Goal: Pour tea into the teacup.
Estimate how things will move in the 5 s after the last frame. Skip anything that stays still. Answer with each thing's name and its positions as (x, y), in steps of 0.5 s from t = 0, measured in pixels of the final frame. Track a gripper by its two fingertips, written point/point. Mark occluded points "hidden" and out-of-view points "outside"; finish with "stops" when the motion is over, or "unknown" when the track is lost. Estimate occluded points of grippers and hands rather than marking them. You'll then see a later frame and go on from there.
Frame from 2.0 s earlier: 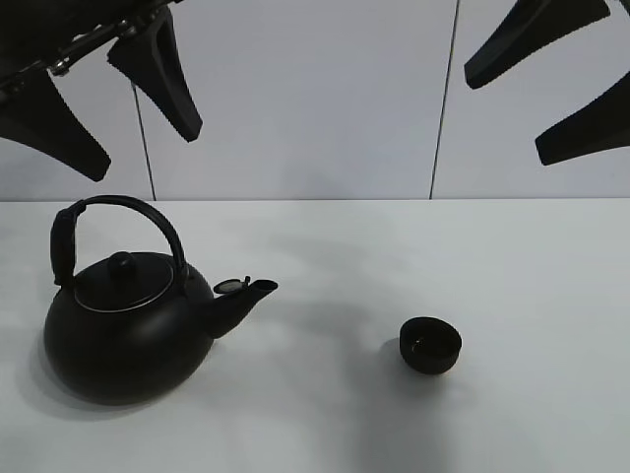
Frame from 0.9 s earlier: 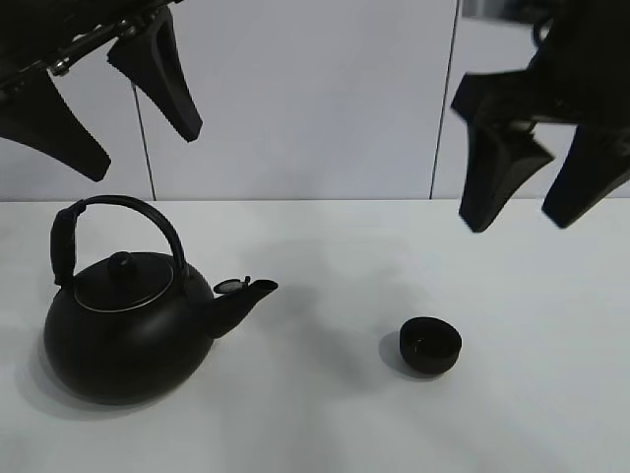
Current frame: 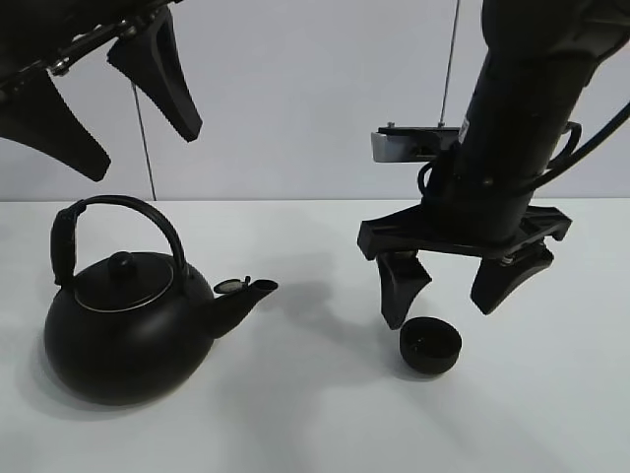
small black teacup: (430, 345) (430, 345) (433, 345) (390, 299) (351, 281) (340, 328) (337, 327) stops
right gripper: (393, 327)/(483, 312) (400, 366)/(490, 347) (407, 368)/(469, 358) (360, 319)/(424, 314) (319, 298)/(383, 298) (311, 346)/(374, 343) (307, 340)/(371, 339) (299, 312)/(373, 312) (320, 242)/(402, 244) (407, 227)/(497, 241) (437, 201)/(528, 226)

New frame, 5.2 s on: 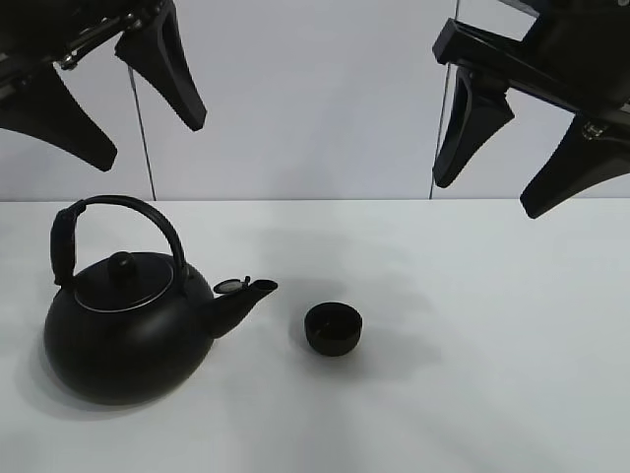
left gripper: (109, 167)/(199, 127) (111, 164)/(200, 124) (110, 159)/(199, 120) (96, 159)/(185, 128) (73, 113)/(161, 89) (0, 82)/(53, 58) (5, 154)/(61, 117) (11, 225)/(69, 177) (31, 279)/(79, 232) (94, 277)/(98, 267) (94, 267)/(107, 237)
right gripper: (440, 185)/(531, 216) (439, 185)/(529, 215) (437, 181)/(527, 213) (435, 178)/(524, 209) (435, 178)/(523, 209) (435, 177)/(523, 208) (434, 175)/(521, 205) (433, 172)/(520, 203) (432, 170)/(519, 201) (432, 169)/(518, 199) (431, 165)/(516, 195)

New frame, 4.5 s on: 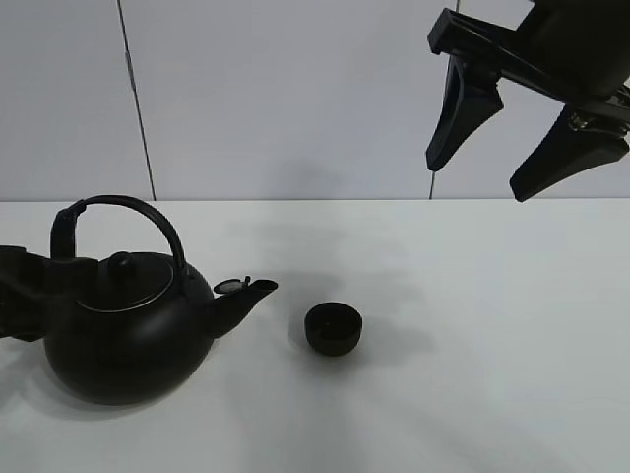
black teapot: (138, 315) (138, 315) (138, 315) (138, 315) (137, 316) (139, 315) (150, 301) (165, 260) (177, 249) (188, 254) (207, 231)
left gripper: (94, 277)/(97, 268) (94, 267)/(107, 239) (95, 267)/(110, 229) (96, 275)/(109, 236) (95, 280)/(100, 239) (94, 279)/(91, 241) (103, 254)/(99, 228) (121, 209)/(118, 183) (137, 192)/(132, 173) (152, 190)/(144, 182) (184, 171)/(170, 160)
right gripper: (432, 169)/(518, 199) (431, 165)/(516, 196) (430, 163)/(514, 193) (429, 161)/(513, 192) (430, 161)/(513, 191) (430, 160)/(514, 191) (429, 159)/(513, 190) stops

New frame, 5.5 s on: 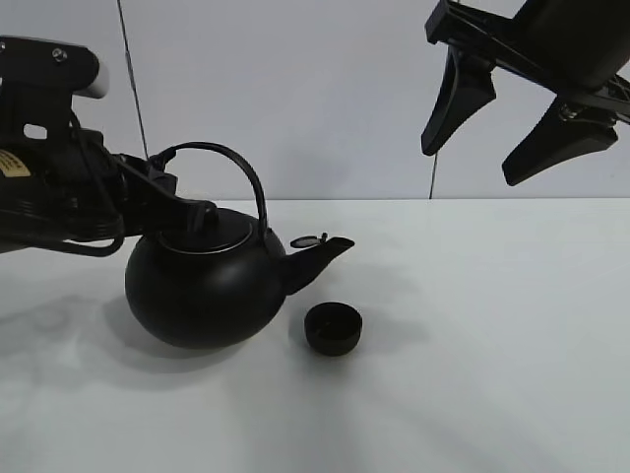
black teapot: (214, 262) (207, 265) (201, 268) (193, 274) (192, 277) (194, 278) (200, 272) (201, 271) (200, 273) (200, 272) (206, 262)
left gripper: (200, 218)/(175, 187) (198, 227)/(174, 189) (195, 235)/(173, 191) (186, 245)/(164, 198) (186, 247)/(165, 199) (190, 247)/(171, 198) (199, 242)/(180, 191) (201, 243)/(182, 190) (200, 246)/(183, 192) (199, 245)/(182, 192) (197, 231)/(178, 185)

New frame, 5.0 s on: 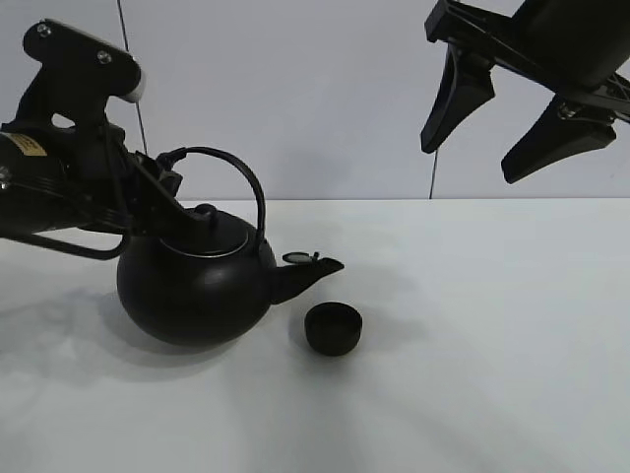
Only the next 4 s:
black teapot: (206, 262) (185, 249) (154, 289) (152, 308) stops
left gripper: (197, 231)/(178, 185) (160, 211)/(135, 178) (126, 249)/(99, 216) (133, 264)/(103, 231) (137, 254)/(112, 222) (125, 267)/(115, 229) (137, 229)/(157, 193) (149, 190)/(198, 158) (160, 152)/(240, 122)

